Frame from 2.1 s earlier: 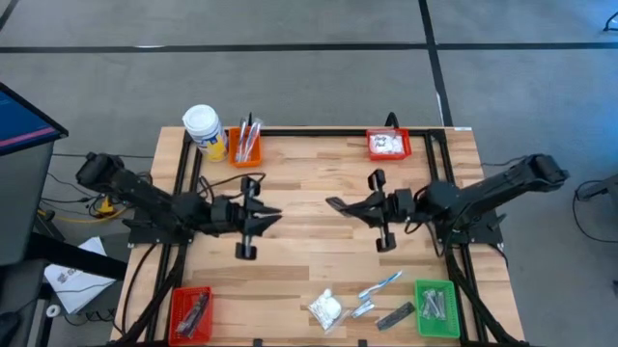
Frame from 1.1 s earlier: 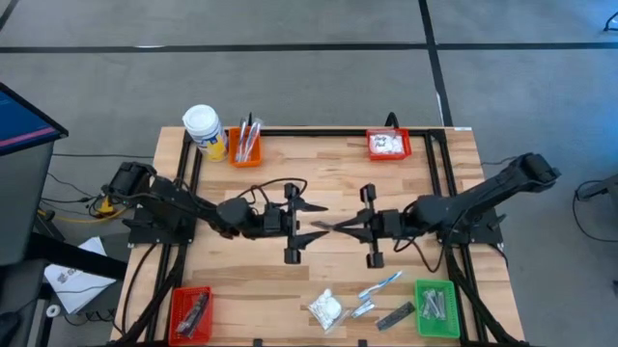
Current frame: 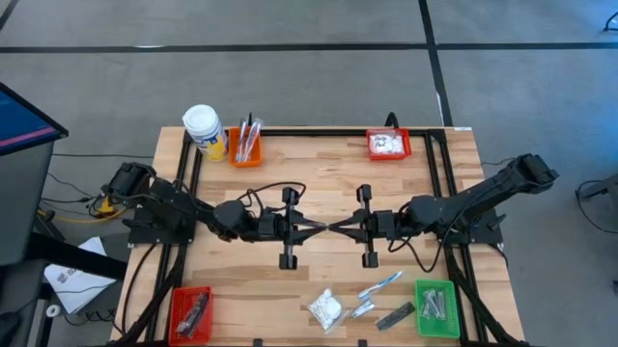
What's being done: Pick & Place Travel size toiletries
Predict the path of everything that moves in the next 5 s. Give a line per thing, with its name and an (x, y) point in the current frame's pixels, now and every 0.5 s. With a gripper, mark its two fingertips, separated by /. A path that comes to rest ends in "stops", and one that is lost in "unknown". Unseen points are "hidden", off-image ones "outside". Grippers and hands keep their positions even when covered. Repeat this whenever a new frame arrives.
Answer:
dark wrapped comb: (317, 224) (315, 227) (314, 220) (314, 214) (307, 209) (294, 223) (270, 241) (243, 269) (214, 289) (194, 299) (190, 308)
robot's left gripper: (326, 228)/(326, 229) (327, 229)/(327, 229) (324, 222)/(324, 223) (320, 218)/(320, 218) (309, 207)/(309, 207) (296, 220)/(296, 221) (271, 239)/(271, 239) (246, 266)/(247, 267) (217, 281)/(217, 281) (197, 292)/(197, 292) (183, 299)/(184, 299)
robot's right gripper: (329, 225)/(329, 225) (329, 230)/(329, 219) (330, 236)/(328, 214) (330, 234)/(329, 214) (333, 231)/(332, 211) (333, 230)/(333, 211) (333, 231)/(332, 212) (333, 232)/(332, 212) (332, 231)/(331, 211) (331, 223)/(330, 204) (331, 223)/(330, 204)

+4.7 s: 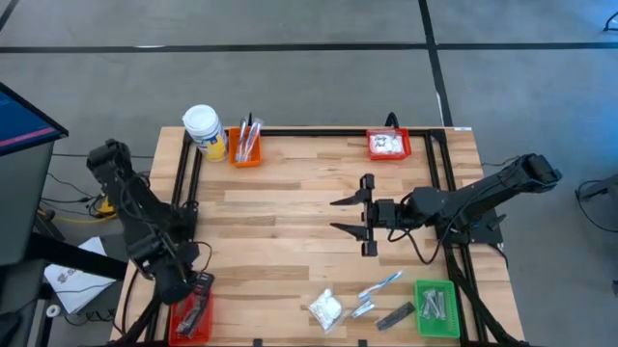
dark wrapped comb: (189, 300) (191, 313) hidden hidden hidden (194, 316) stops
robot's left gripper: (188, 290)/(189, 290) (186, 307)/(187, 307) (190, 311)/(192, 312) (186, 311)/(193, 314) (188, 311)/(195, 314) (210, 302)/(216, 306) (238, 284)/(242, 290) (275, 230)/(279, 237) (313, 208)/(315, 216) (313, 222)/(314, 231) (313, 226)/(313, 235)
robot's right gripper: (331, 223)/(330, 204) (331, 223)/(330, 204) (331, 223)/(330, 204) (331, 223)/(330, 205) (330, 224)/(330, 205) (338, 221)/(337, 203) (375, 213)/(373, 197) (376, 209)/(375, 194) (372, 189)/(374, 174) (360, 198)/(361, 184) (355, 223)/(353, 208)

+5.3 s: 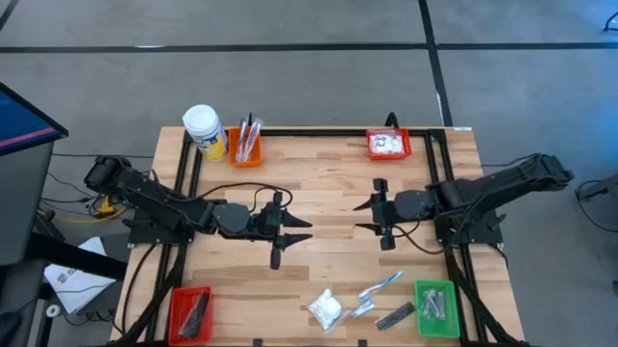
robot's right gripper: (355, 224)/(354, 211) (364, 233)/(363, 222) (385, 259)/(382, 249) (395, 272)/(392, 264) (397, 285)/(393, 276) (389, 298)/(384, 290) (386, 290)/(382, 283) (386, 289)/(383, 281) (387, 290)/(382, 276) (386, 289)/(381, 276) (384, 284)/(381, 278)

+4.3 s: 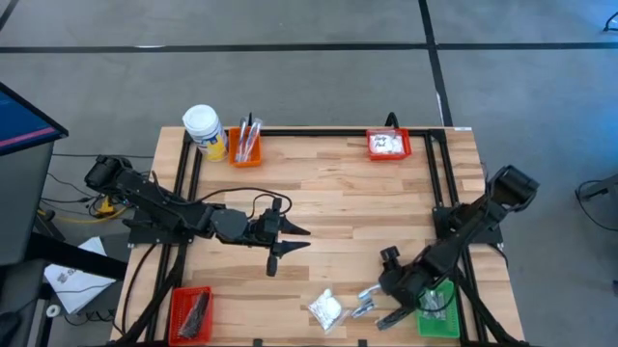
blue and white wrapped toothbrush: (380, 284) (376, 278) (372, 272) (365, 261) (363, 239) (361, 232) (357, 238) (352, 247) (351, 252) (349, 247) (345, 242)
robot's left gripper: (311, 234)/(311, 243) (311, 234)/(311, 243) (311, 234)/(311, 243) (311, 234)/(311, 243) (311, 234)/(311, 243) (311, 234)/(311, 243) (315, 231)/(316, 240) (334, 245)/(333, 251) stops
robot's right gripper: (387, 289)/(381, 276) (385, 287)/(381, 278) (381, 278)/(381, 277) (370, 261)/(370, 261) (365, 234)/(365, 233) (362, 230)/(362, 229) (365, 240)/(365, 240) (355, 249)/(355, 249) (353, 250)/(353, 250) (350, 242)/(350, 242) (346, 236)/(346, 235)

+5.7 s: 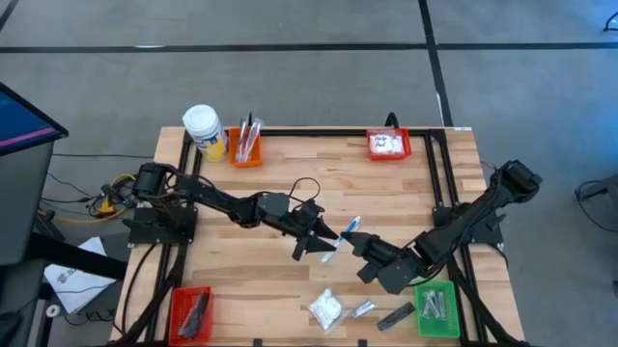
blue and white wrapped toothbrush: (342, 239) (339, 239) (341, 239) (341, 239) (341, 240) (334, 226) (318, 200) (284, 167) (268, 152) (258, 141) (253, 140)
robot's left gripper: (339, 240)/(336, 250) (339, 240)/(337, 249) (338, 244)/(338, 245) (338, 244)/(338, 245) (338, 244)/(338, 244) (340, 237)/(340, 237) (318, 204)/(318, 204) (280, 175)/(281, 175) (256, 140)/(256, 140) (255, 141)/(255, 141) (250, 146)/(251, 146)
robot's right gripper: (342, 234)/(342, 234) (341, 234)/(340, 233) (341, 234)/(340, 233) (341, 236)/(340, 234) (347, 251)/(345, 243) (349, 257)/(348, 244) (348, 253)/(349, 236) (339, 235)/(339, 213) (364, 216)/(354, 192) (385, 203)/(377, 179) (388, 207)/(379, 183)

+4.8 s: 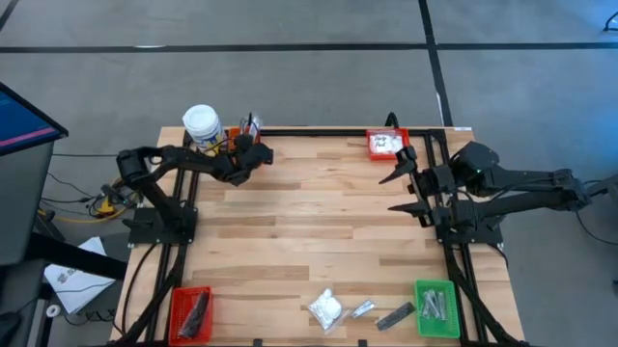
robot's left gripper: (249, 143)/(249, 143) (249, 147)/(253, 147) (246, 145)/(256, 146) (256, 141)/(267, 143) (277, 169)/(286, 175) (291, 205)/(295, 211) (315, 261)/(316, 262) (324, 284)/(324, 284) (315, 291)/(315, 291) (321, 306)/(321, 306) (325, 310)/(325, 310)
robot's right gripper: (388, 208)/(380, 184) (388, 208)/(380, 184) (388, 208)/(379, 184) (388, 208)/(379, 184) (384, 210)/(375, 188) (386, 212)/(376, 190) (392, 213)/(382, 191) (404, 213)/(394, 191) stops

